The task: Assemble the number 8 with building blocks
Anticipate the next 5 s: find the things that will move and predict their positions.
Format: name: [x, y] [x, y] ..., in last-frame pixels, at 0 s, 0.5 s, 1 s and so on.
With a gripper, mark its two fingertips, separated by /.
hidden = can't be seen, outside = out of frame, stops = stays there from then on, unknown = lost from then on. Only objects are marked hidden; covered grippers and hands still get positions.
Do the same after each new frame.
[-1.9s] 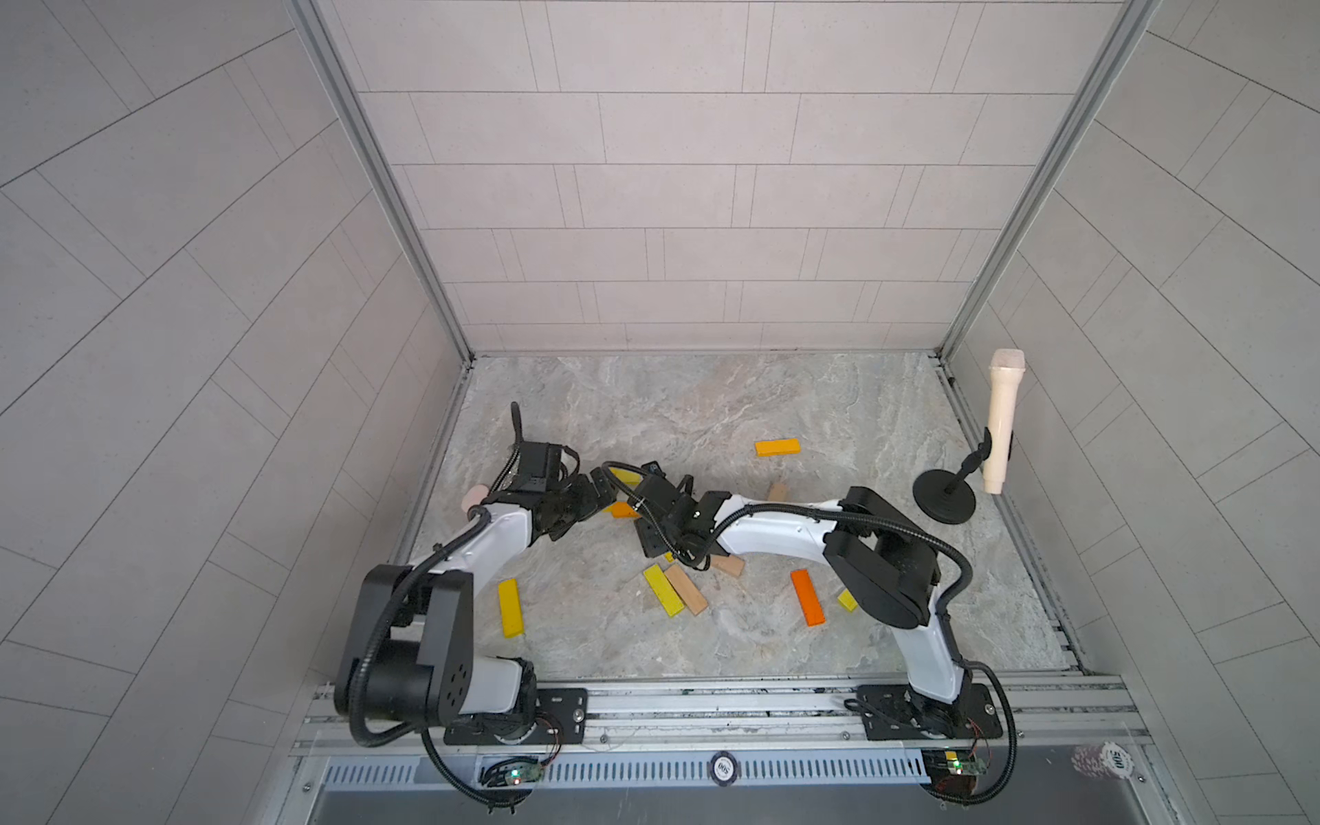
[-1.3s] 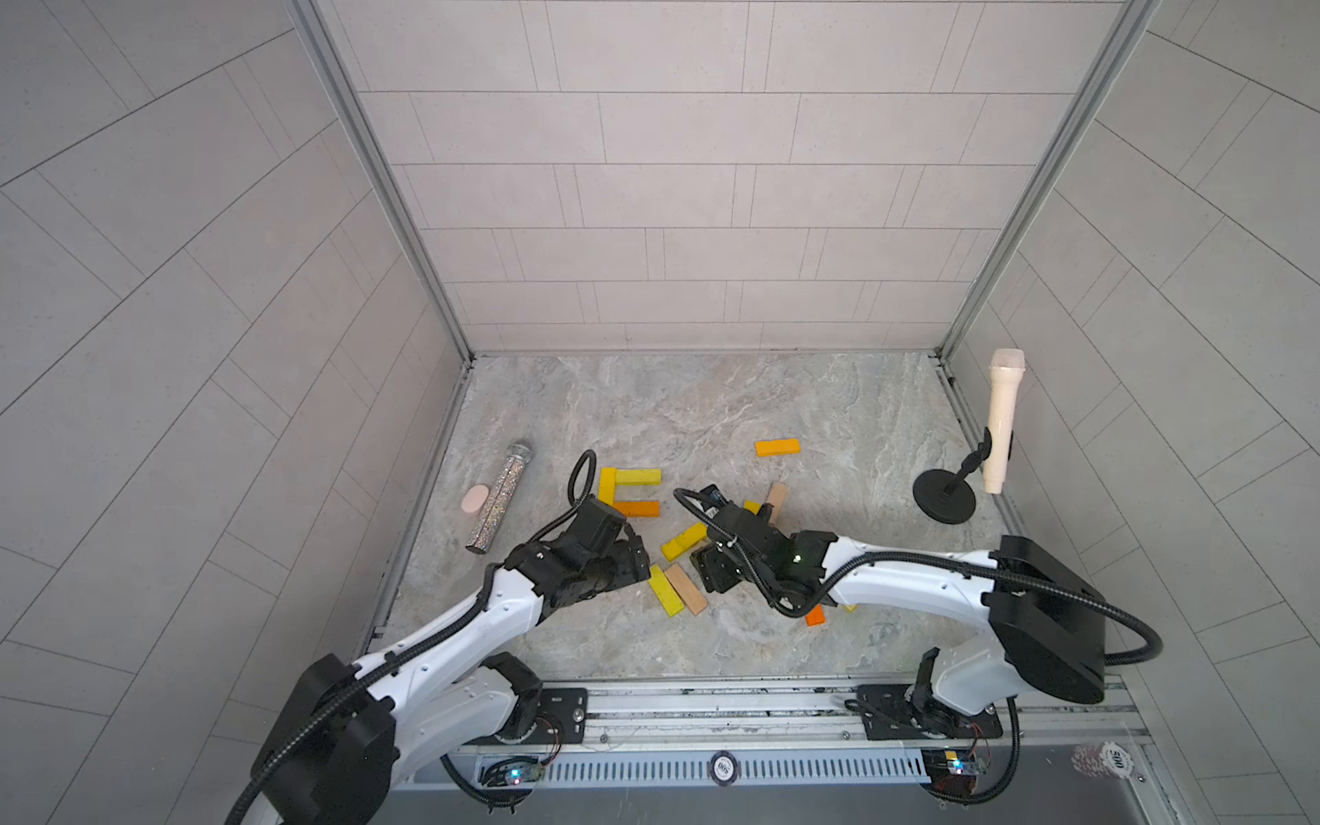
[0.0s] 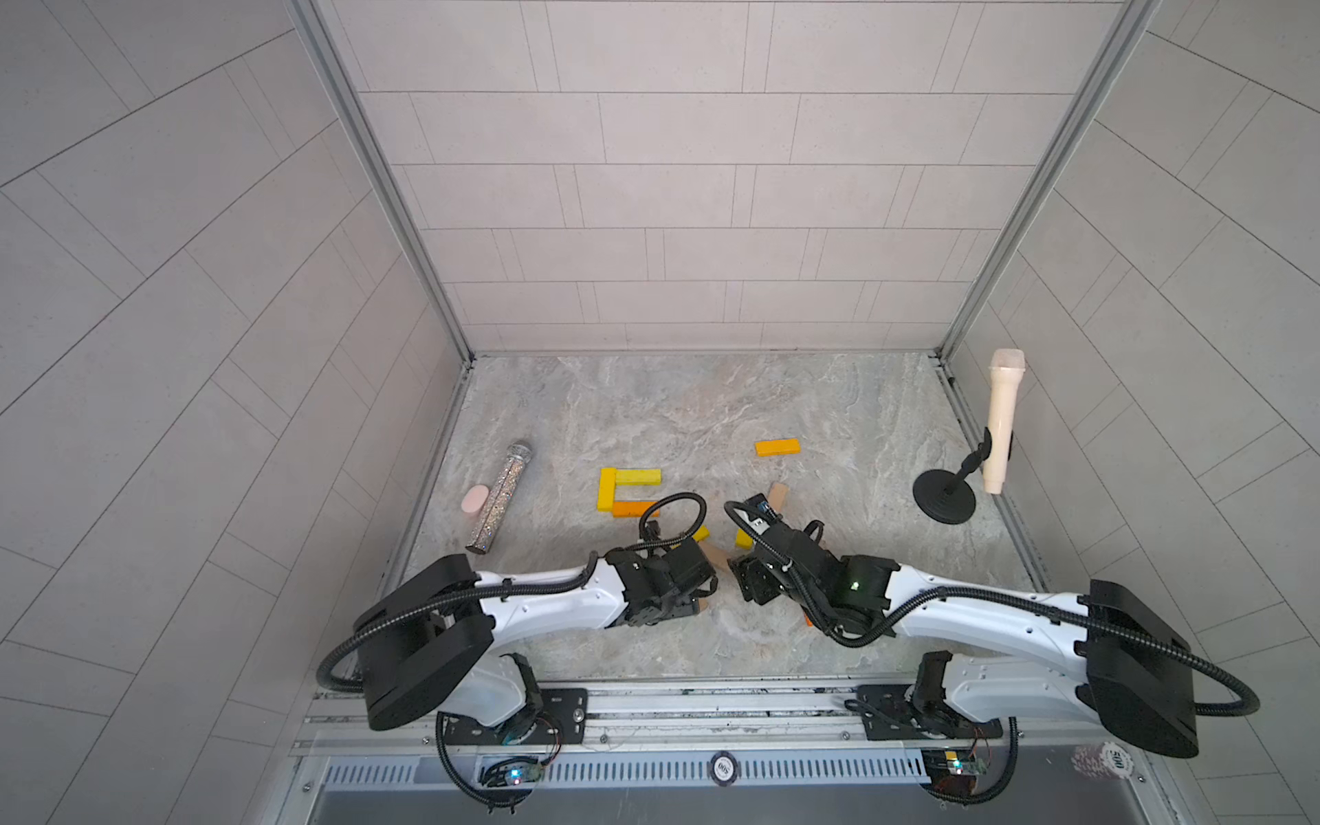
yellow block: hidden [656, 596] [656, 596] [655, 596] [650, 594] [641, 595] [633, 596] [630, 595] [622, 591] [607, 585] [600, 582]
left gripper: [691, 577]/[695, 608] [659, 592]/[674, 598] [646, 599]/[668, 594] [645, 600]/[670, 594] [640, 598]/[664, 592] [630, 597]/[655, 593] [622, 597]/[647, 595] [620, 598]/[645, 596] [611, 595]/[636, 594] [595, 588]/[621, 588] [587, 584]/[614, 585]
right gripper: [732, 563]/[747, 598] [734, 563]/[748, 598] [732, 560]/[747, 595] [729, 554]/[745, 589] [736, 548]/[752, 585] [743, 545]/[757, 581] [750, 542]/[762, 577] [756, 540]/[769, 577] stops

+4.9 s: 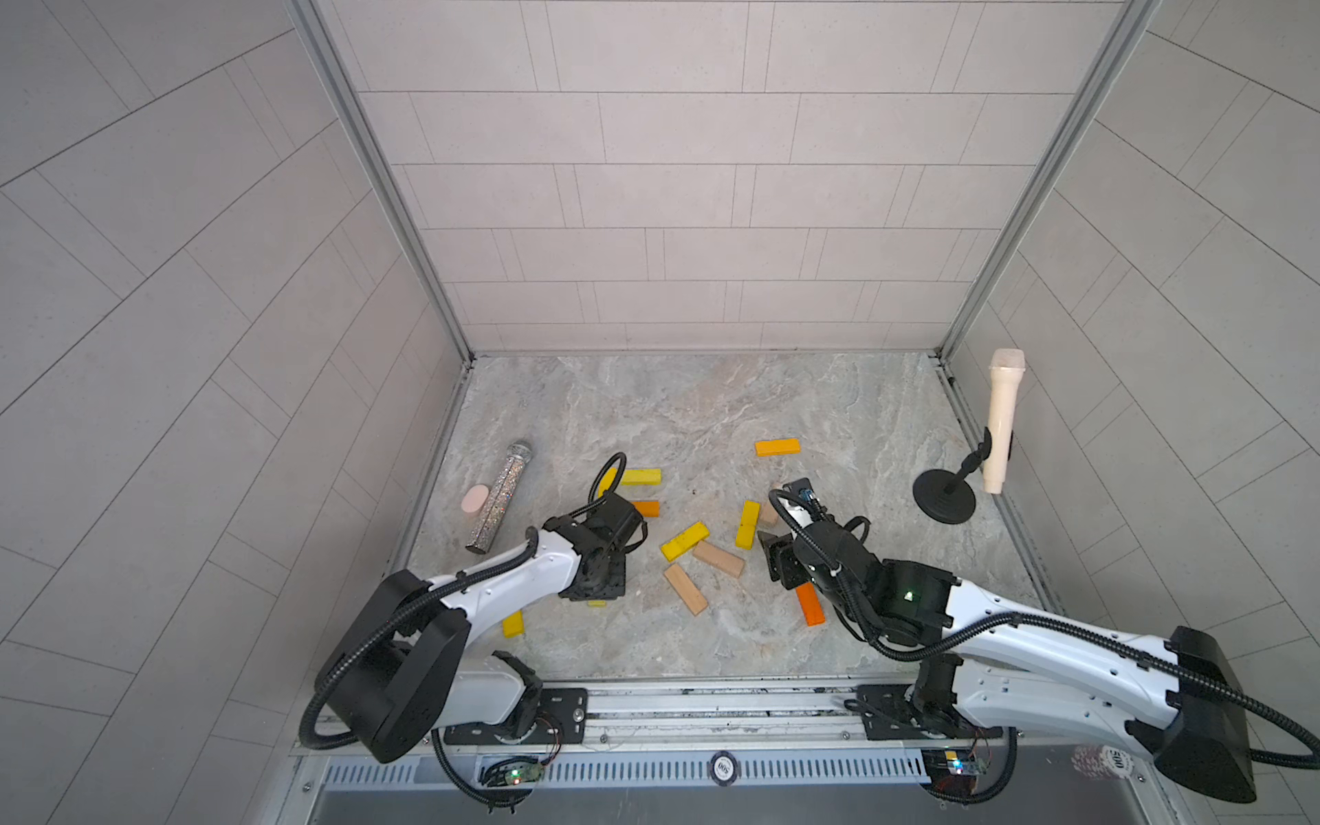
yellow block: [600, 584] [598, 577] [597, 571] [597, 560] [597, 549] [598, 542] stops
left gripper: [588, 586]/[615, 586] [585, 578]/[612, 580] [584, 572]/[611, 574] [584, 562]/[611, 564] [585, 549]/[612, 552] [586, 542]/[613, 544] stops
right gripper: [761, 540]/[775, 577] [744, 560]/[766, 598] [731, 566]/[758, 606] [728, 566]/[757, 607] [731, 563]/[758, 604] [737, 557]/[764, 599] stops

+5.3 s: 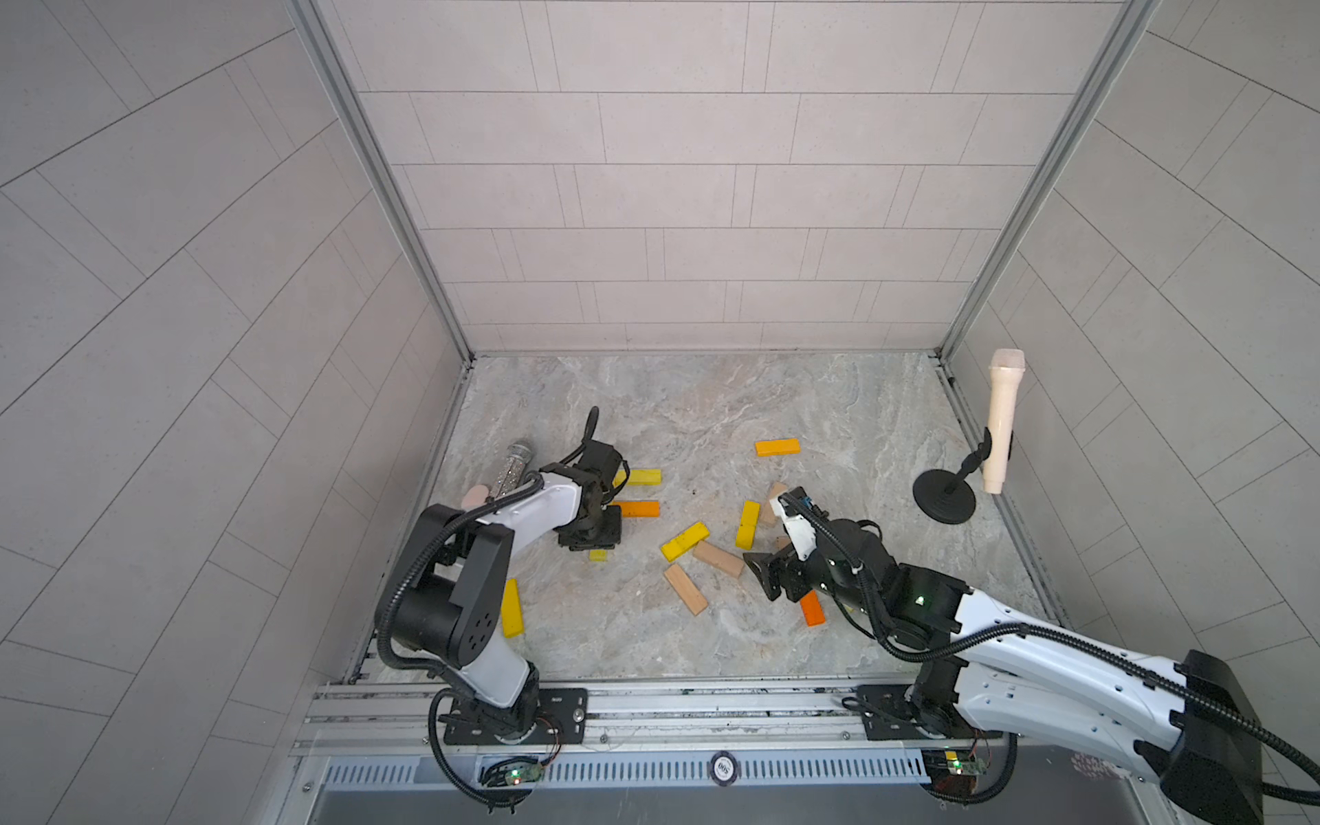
left gripper: [586, 536]/[613, 538] [586, 536]/[613, 538] [586, 536]/[613, 538] [588, 534]/[613, 536] [588, 534]/[615, 536] [588, 534]/[615, 536] [590, 532]/[615, 534] [588, 532]/[617, 534] [586, 523]/[625, 526] [595, 506]/[623, 524] [604, 496]/[618, 529]
right gripper: [745, 555]/[771, 598] [745, 555]/[771, 598] [745, 555]/[771, 598] [747, 555]/[773, 598] [747, 555]/[773, 598] [749, 557]/[773, 598] [749, 557]/[773, 598] [748, 557]/[773, 598] [743, 552]/[768, 591] [722, 549]/[741, 584] [698, 555]/[716, 589]

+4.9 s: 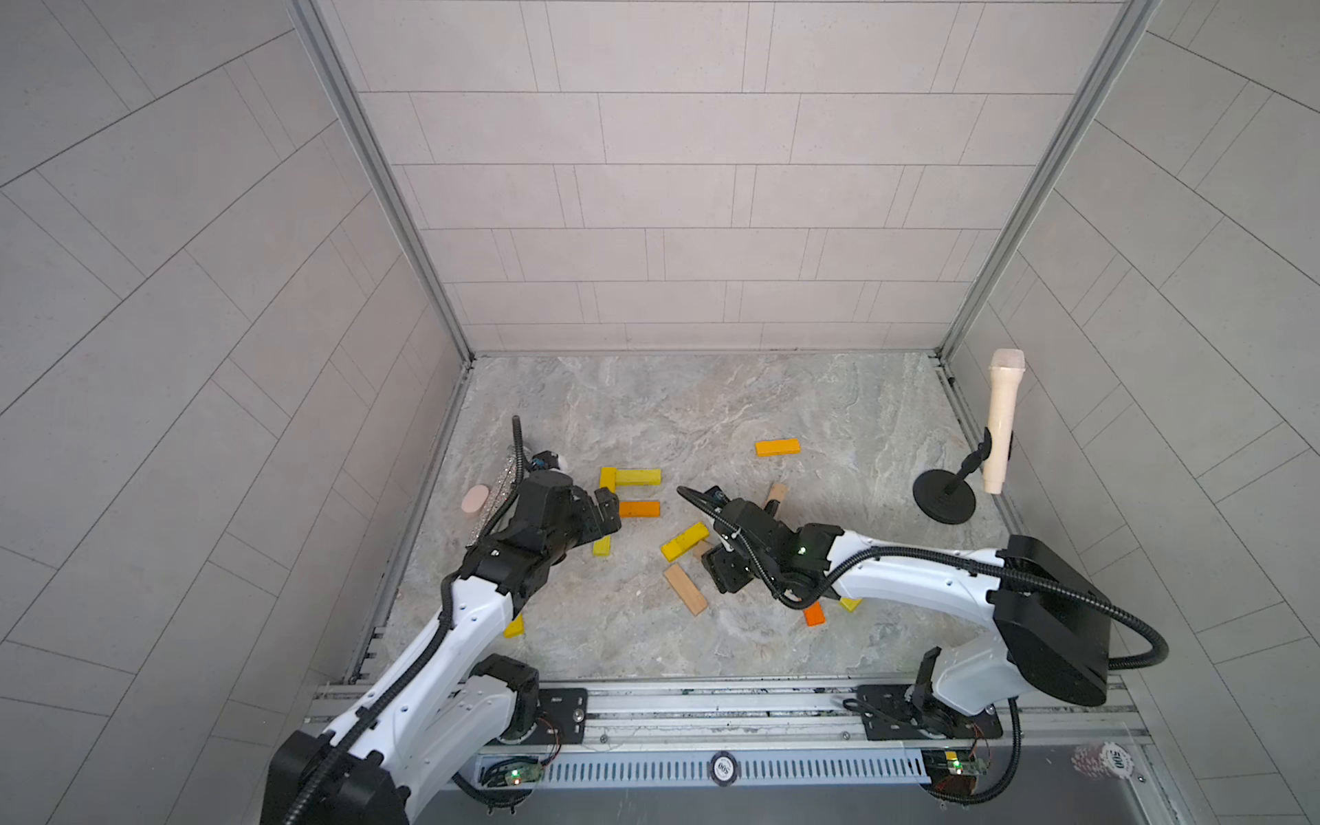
yellow block: [685, 540] [685, 540] [685, 540] [679, 528] [677, 522] [676, 520] [676, 514] [675, 508] [674, 501] stops
left gripper: [604, 495]/[619, 528] [602, 497]/[616, 531] [600, 499]/[615, 534] [602, 501]/[616, 536] [604, 503]/[619, 536] [606, 503]/[620, 536] [607, 493]/[621, 524] [608, 479]/[622, 510] [608, 466]/[623, 495] stops
right gripper: [703, 557]/[722, 592] [679, 550]/[698, 581] [671, 547]/[692, 576] [668, 530]/[686, 558] [666, 526]/[683, 553] [668, 523]/[684, 549] [666, 517]/[685, 536] [664, 511]/[686, 519] [662, 505]/[687, 503] stops

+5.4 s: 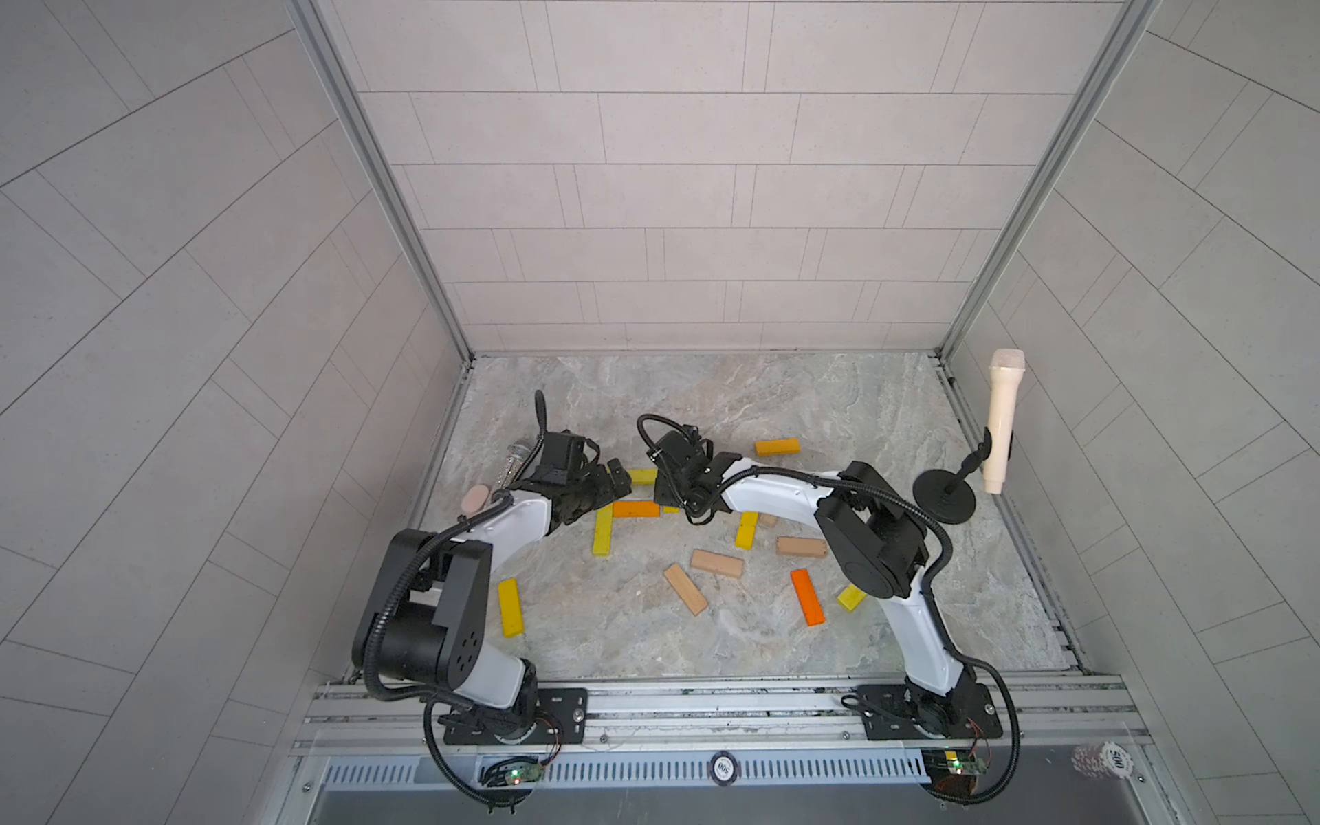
left gripper: [617, 462]/[631, 491] [618, 462]/[633, 491] [617, 462]/[632, 491] [611, 474]/[626, 504] [602, 493]/[618, 525] [596, 509]/[613, 542] stops
right gripper: [658, 497]/[683, 497] [656, 496]/[681, 496] [656, 498]/[684, 499] [669, 519]/[697, 530] [692, 553]/[714, 579] [703, 580]/[722, 615] [699, 594]/[718, 627] [689, 594]/[709, 623] [679, 598]/[701, 619] [670, 603]/[692, 616] [664, 601]/[688, 608]

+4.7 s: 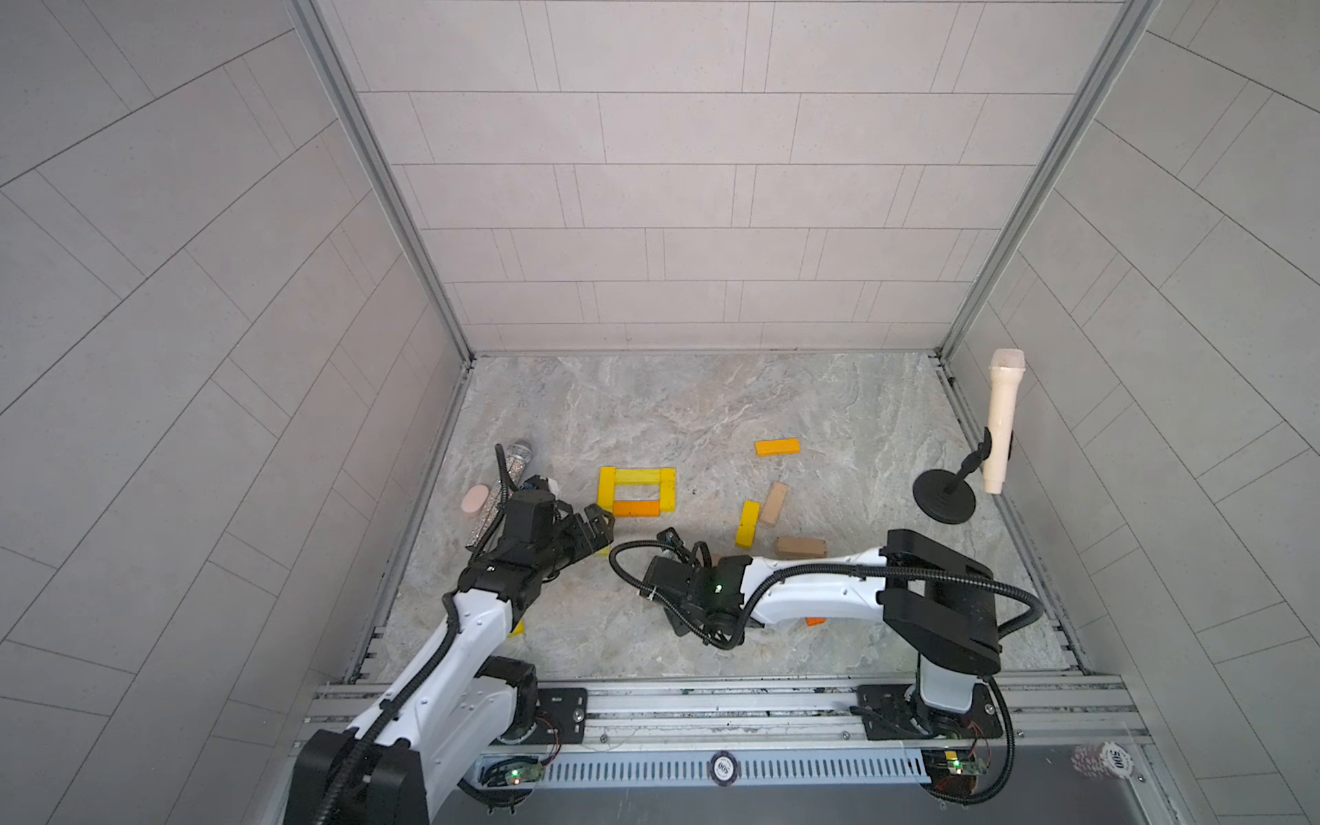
right gripper: [666, 604]/[689, 615] [663, 598]/[687, 604] [662, 596]/[687, 600] [660, 590]/[685, 593] [655, 580]/[682, 582] [654, 571]/[681, 573] [654, 567]/[681, 569] [656, 555]/[683, 557] [655, 548]/[682, 550] [654, 540]/[680, 542] [652, 536]/[679, 538]

